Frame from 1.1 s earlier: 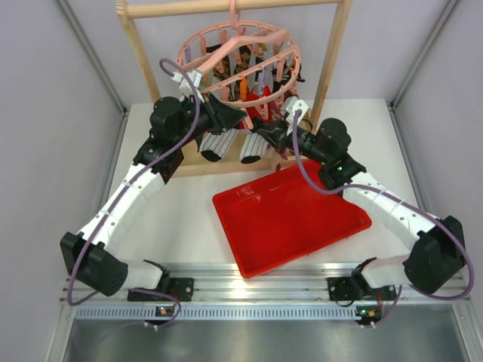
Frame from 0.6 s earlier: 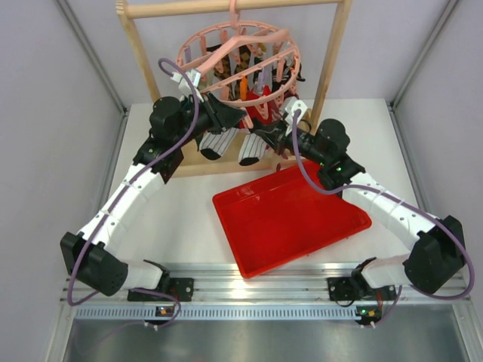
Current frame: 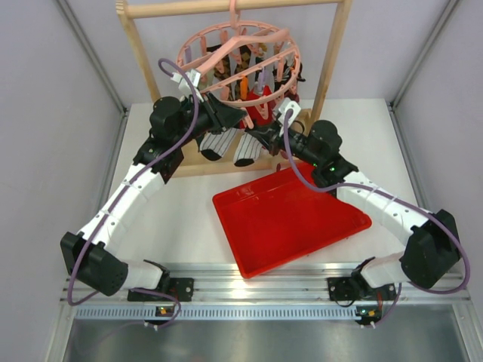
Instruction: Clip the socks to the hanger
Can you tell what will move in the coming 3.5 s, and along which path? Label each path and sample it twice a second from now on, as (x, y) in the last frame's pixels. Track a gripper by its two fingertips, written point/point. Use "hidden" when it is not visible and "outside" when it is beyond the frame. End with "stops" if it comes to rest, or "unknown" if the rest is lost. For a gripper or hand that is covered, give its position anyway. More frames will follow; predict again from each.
white sock with black stripes: (248, 146) (248, 144) (248, 144) (248, 142) (246, 141) (238, 135) (235, 136) (239, 139)
robot's left gripper: (243, 113)/(245, 112) (243, 113)/(245, 112) (242, 113)/(245, 112) (233, 114)/(247, 112) (218, 125)/(235, 127) (196, 151)/(217, 153) (171, 178)/(196, 182) (164, 184)/(189, 185)
robot's right gripper: (249, 129)/(249, 129) (249, 127)/(250, 127) (249, 127)/(250, 127) (249, 126)/(250, 125) (244, 135)/(256, 119) (262, 162)/(281, 137) (305, 172)/(330, 158) (317, 181)/(343, 169)

